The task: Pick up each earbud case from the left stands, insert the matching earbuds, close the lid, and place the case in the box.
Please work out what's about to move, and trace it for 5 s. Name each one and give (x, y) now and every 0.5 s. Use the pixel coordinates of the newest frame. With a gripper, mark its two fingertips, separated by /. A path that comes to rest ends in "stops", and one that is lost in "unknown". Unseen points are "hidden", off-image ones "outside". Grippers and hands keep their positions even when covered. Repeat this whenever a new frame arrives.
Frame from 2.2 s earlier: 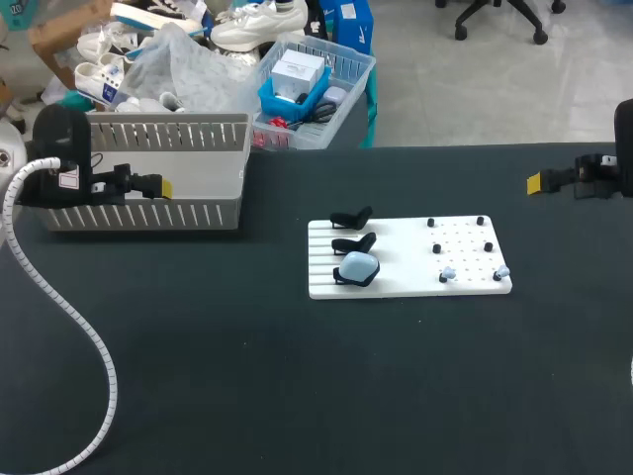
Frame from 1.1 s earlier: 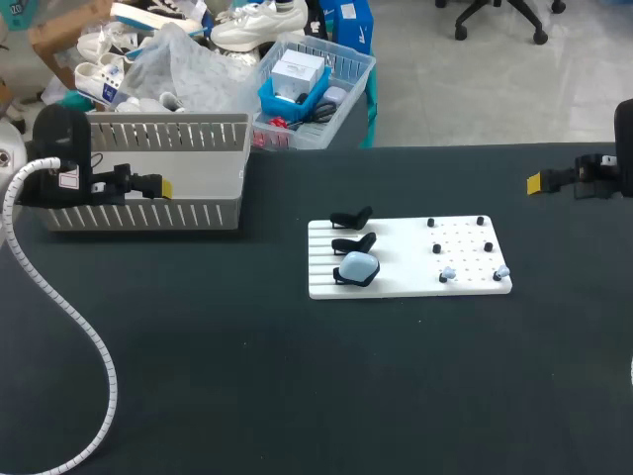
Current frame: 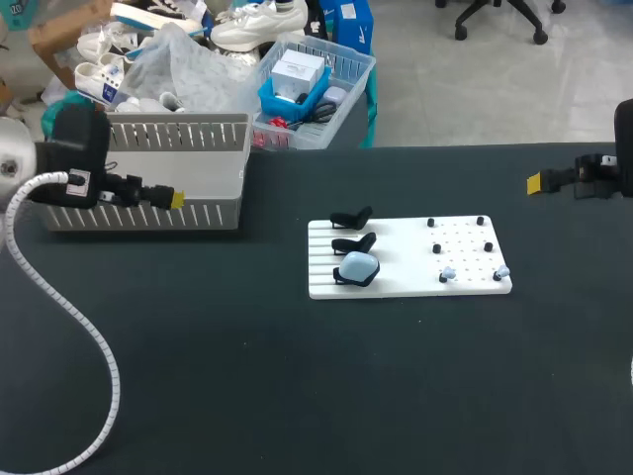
robot's left gripper: (139, 191)/(182, 202) (184, 208)/(209, 246) (207, 221)/(219, 268) (244, 215)/(247, 262) (275, 223)/(276, 269) (296, 240)/(303, 285) (315, 242)/(325, 284) (329, 249)/(337, 292) (338, 253)/(345, 286) (342, 254)/(349, 285) (347, 257)/(353, 287)

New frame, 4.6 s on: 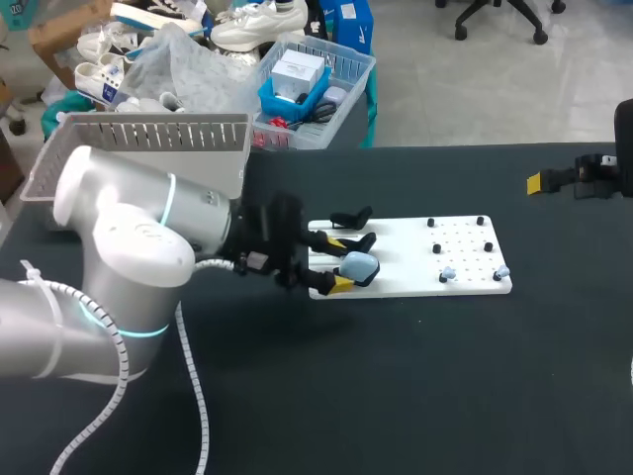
robot's left gripper: (343, 254)/(350, 285) (348, 256)/(354, 286) (348, 257)/(355, 282) (348, 256)/(355, 280) (347, 261)/(353, 280) (346, 263)/(351, 283) (347, 263)/(352, 282) (349, 264)/(354, 281) (352, 264)/(355, 277) (351, 264)/(354, 275) (349, 256)/(352, 267)

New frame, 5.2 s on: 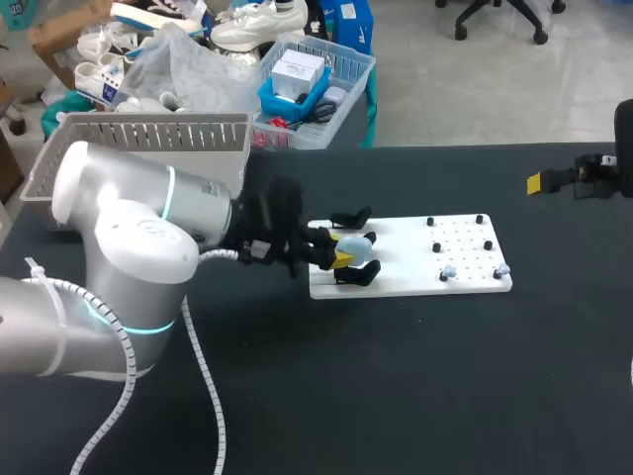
light blue earbud case: (352, 250) (345, 236) (349, 234) (360, 226) (366, 222) (367, 222) (369, 224) stops
robot's left gripper: (346, 249)/(349, 260) (338, 235)/(342, 247) (342, 232)/(346, 244) (352, 224)/(357, 237) (358, 220)/(363, 232) (359, 219)/(364, 232) (362, 222)/(367, 235) stops
robot's right gripper: (532, 188)/(574, 192) (532, 188)/(574, 192) (491, 190)/(532, 187) (442, 204)/(481, 197) (410, 218)/(447, 210) (400, 226)/(436, 217) (389, 229)/(425, 220) (391, 225)/(425, 215) (388, 227)/(423, 217) (384, 231)/(418, 223) (386, 231)/(419, 222)

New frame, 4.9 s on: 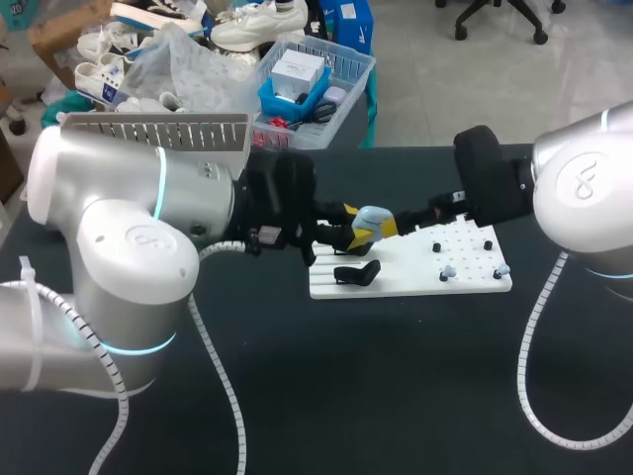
light blue earbud case: (372, 225) (372, 224) (375, 211) (384, 193) (394, 195) (399, 207) stops
robot's left gripper: (364, 222)/(369, 236) (364, 228)/(368, 241) (366, 211)/(370, 224) (381, 190)/(385, 204) (388, 192)/(392, 207) (395, 207)/(399, 223) stops
robot's right gripper: (385, 230)/(419, 222) (387, 225)/(420, 216) (408, 222)/(445, 214) (439, 234)/(481, 229) (470, 237)/(513, 238) (478, 228)/(523, 232) (485, 224)/(531, 229) (484, 227)/(529, 233) (483, 235)/(529, 235) (497, 262)/(542, 251) (518, 275)/(562, 254)

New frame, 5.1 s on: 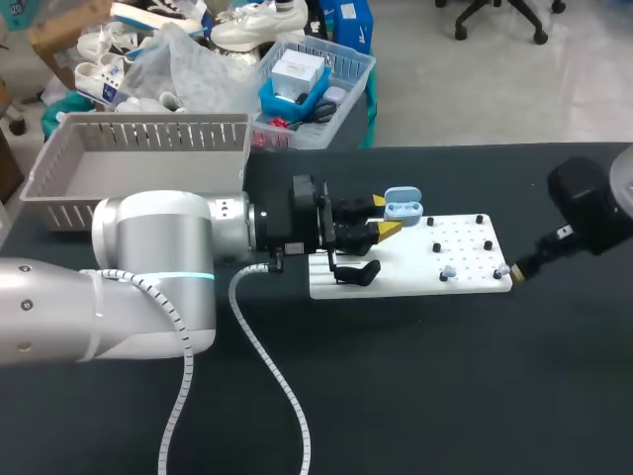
robot's right gripper: (520, 274)/(563, 251) (502, 276)/(545, 250) (487, 278)/(530, 252) (483, 284)/(521, 261) (490, 285)/(524, 265) (499, 283)/(522, 269) (500, 278)/(522, 264) (500, 282)/(518, 270) (500, 279)/(513, 270) stops

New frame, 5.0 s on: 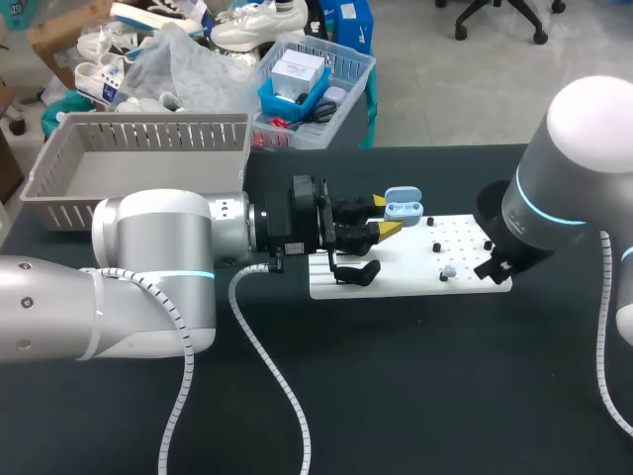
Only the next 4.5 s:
light blue earbud: (502, 270) (503, 268) (505, 263) (507, 255) (510, 256) (507, 259) (489, 259) (467, 257) (455, 225) (441, 204)
robot's right gripper: (499, 278)/(510, 271) (502, 276)/(509, 272) (504, 273)/(511, 268) (500, 264)/(508, 258) (501, 264)/(509, 259) (502, 268)/(511, 263) (504, 286)/(515, 284) (464, 267)/(475, 267) (453, 232)/(465, 232) (439, 210)/(451, 212)

